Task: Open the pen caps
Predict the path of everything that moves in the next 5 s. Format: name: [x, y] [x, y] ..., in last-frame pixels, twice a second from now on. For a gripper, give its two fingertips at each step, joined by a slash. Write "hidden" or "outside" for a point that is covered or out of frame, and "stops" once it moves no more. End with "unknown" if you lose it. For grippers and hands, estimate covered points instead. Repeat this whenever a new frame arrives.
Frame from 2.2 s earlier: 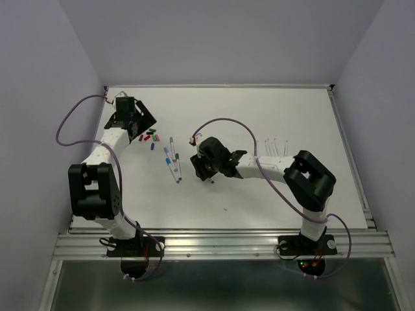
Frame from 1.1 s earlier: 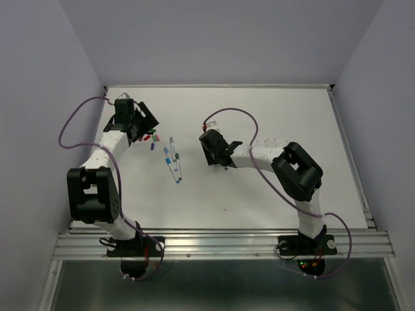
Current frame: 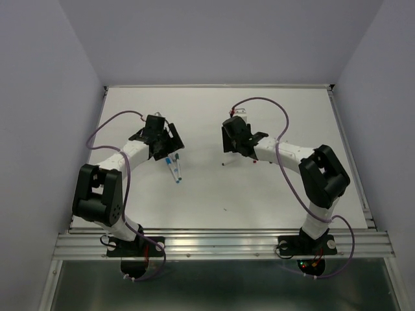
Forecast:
white pen with purple end: [233, 159] [225, 155] [236, 162] stops
white pen with green end: [178, 167] [178, 167] [178, 167] [178, 167] [179, 166] [180, 165] [185, 163] [191, 159] [201, 153] [212, 143] [214, 143]
dark green pen cap: [177, 156] [177, 156] [177, 156] hidden hidden hidden hidden hidden hidden [214, 131] [216, 130]
robot's left gripper: [168, 154]/[184, 146] [170, 151]/[185, 143] [171, 151]/[186, 144] [174, 162]/[189, 155] [176, 166]/[191, 160] [179, 168]/[192, 164] [184, 164]/[189, 163] [192, 160]/[193, 160] [204, 151]/[205, 151] [212, 144]/[213, 144] [214, 144]/[215, 144]
robot's right gripper: [228, 145]/[242, 143] [213, 158]/[222, 157] [225, 166]/[234, 165] [222, 160]/[238, 157] [227, 144]/[249, 143] [235, 142]/[257, 143] [236, 141]/[258, 142] [238, 139]/[260, 141] [235, 133]/[255, 135] [217, 130]/[227, 130] [212, 133]/[218, 132]

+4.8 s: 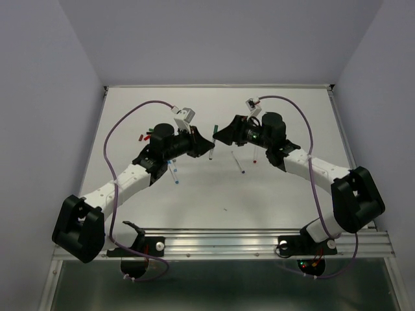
white pen with green end: [213, 142] [214, 144] [225, 129] [235, 114] [231, 125] [226, 132] [222, 137] [220, 134] [217, 129] stops
dark green pen cap: [216, 129] [216, 131] hidden hidden hidden hidden hidden [220, 120] [216, 116] [213, 114] [213, 114]
robot's left gripper: [213, 143]/[214, 144] [214, 145]/[215, 145] [214, 146]/[215, 146] [212, 164]/[212, 164] [209, 146]/[213, 147] [216, 142]/[222, 144] [225, 139]/[225, 139] [224, 136]/[224, 136] [220, 130]/[221, 130] [218, 127]/[219, 127] [216, 128]/[219, 127]
robot's right gripper: [212, 135]/[220, 135] [213, 131]/[216, 130] [214, 128]/[215, 128] [237, 98]/[238, 98] [229, 111]/[231, 111] [223, 119]/[224, 119] [217, 125]/[218, 125] [214, 124]/[222, 122] [224, 138]/[234, 131] [210, 143]/[217, 139] [212, 137]/[213, 136]

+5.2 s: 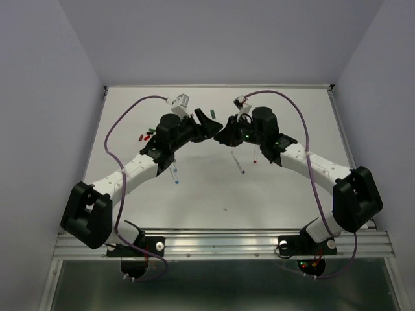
white pen with green end: [217, 128] [217, 129] [216, 129] [215, 129] [215, 131] [216, 140] [224, 153] [246, 145] [254, 151] [259, 155] [257, 159]
dark green pen cap: [213, 114] [213, 115] [212, 115] [211, 115] hidden hidden hidden hidden hidden [148, 144] [148, 144]
robot's left gripper: [211, 127]/[222, 125] [212, 119]/[221, 117] [216, 119]/[221, 118] [214, 118]/[220, 117] [214, 116]/[217, 115] [208, 114]/[210, 114] [155, 93]/[157, 92] [146, 134]/[147, 132] [146, 137]/[148, 136] [144, 140]/[151, 136] [144, 138]/[155, 131]
robot's right gripper: [213, 138]/[215, 137] [213, 139]/[215, 138] [212, 139]/[213, 138] [212, 140]/[213, 139] [212, 142]/[213, 141] [211, 143]/[212, 142] [220, 162]/[222, 161] [244, 152]/[246, 152] [254, 156]/[256, 156] [257, 160]/[259, 161] [258, 161]/[263, 162]

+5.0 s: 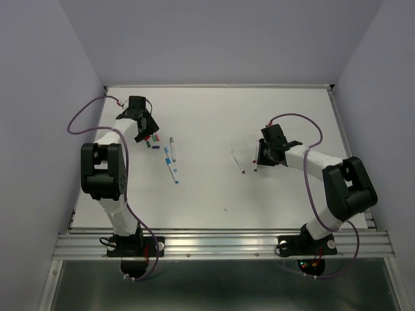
white pen with blue end: [172, 171] [172, 171] [172, 171] [172, 171] [172, 171] hidden hidden hidden [198, 141] [198, 137] [199, 143]
blue pen cap: [168, 161] [168, 161] [168, 161] [168, 161] [168, 161] hidden hidden hidden [191, 130] [191, 125] [184, 121]
robot's left gripper: [144, 138]/[155, 131] [141, 130]/[158, 119] [164, 132]/[181, 124] [162, 139]/[180, 131] [142, 136]/[157, 124] [141, 138]/[156, 126] [137, 137]/[151, 124] [147, 133]/[161, 120] [183, 125]/[195, 118] [187, 121]/[197, 116] [192, 119]/[194, 118]
robot's right gripper: [258, 161]/[263, 162] [249, 150]/[269, 153] [245, 146]/[265, 148] [226, 151]/[245, 150] [173, 180]/[188, 169] [173, 179]/[180, 174] [175, 177]/[176, 176] [188, 169]/[190, 167] [202, 150]/[204, 150] [202, 146]/[203, 146] [198, 142]/[200, 141]

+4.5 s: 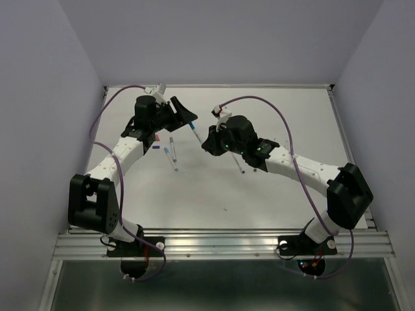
white pen with blue end: [198, 137] [199, 143] [200, 150] [204, 163] hidden hidden [253, 155] stops
blue pen cap: [191, 125] [184, 121] [178, 116] [154, 107] [151, 132] [149, 142] [150, 144] [150, 144] hidden hidden hidden
robot's left gripper: [187, 121]/[197, 116] [192, 118]/[194, 118] [179, 112]/[181, 111] [154, 101]/[155, 100] [147, 132]/[149, 131] [143, 138]/[151, 132] [143, 139]/[154, 131] [145, 138]/[161, 127] [156, 150]/[169, 140] [160, 155]/[169, 148] [163, 154]/[169, 149]
robot's right gripper: [202, 145]/[203, 145] [198, 142]/[200, 141] [203, 157]/[204, 156] [214, 164]/[216, 164] [249, 156]/[250, 156] [256, 158]/[257, 158] [249, 157]/[261, 157] [231, 149]/[250, 147] [229, 149]/[248, 147] [231, 148]/[251, 146] [233, 147]/[253, 146]

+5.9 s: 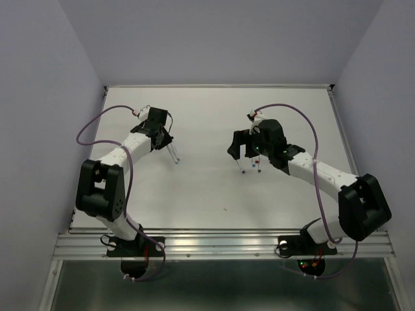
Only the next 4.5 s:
white pen with light blue end: [171, 151] [186, 140] [201, 132] [207, 142] [212, 152] [228, 154] [243, 156] [249, 158] [249, 161] [249, 161]
light blue pen cap: hidden hidden [196, 119] hidden hidden hidden hidden hidden hidden [154, 149]
robot's left gripper: [165, 143]/[167, 142] [189, 123]/[191, 122] [197, 121]/[199, 120] [198, 119]/[200, 118] [171, 107]/[173, 106] [153, 129]/[155, 128] [153, 142]/[155, 141] [151, 144]/[153, 143] [151, 146]/[153, 144] [148, 150]/[157, 145]
robot's right gripper: [226, 151]/[244, 146] [201, 148]/[214, 141] [195, 141]/[200, 139] [198, 140]/[200, 140] [207, 159]/[209, 158] [234, 153]/[236, 153] [244, 160]/[247, 160] [246, 162]/[250, 162] [245, 157]/[257, 157] [241, 149]/[260, 149]

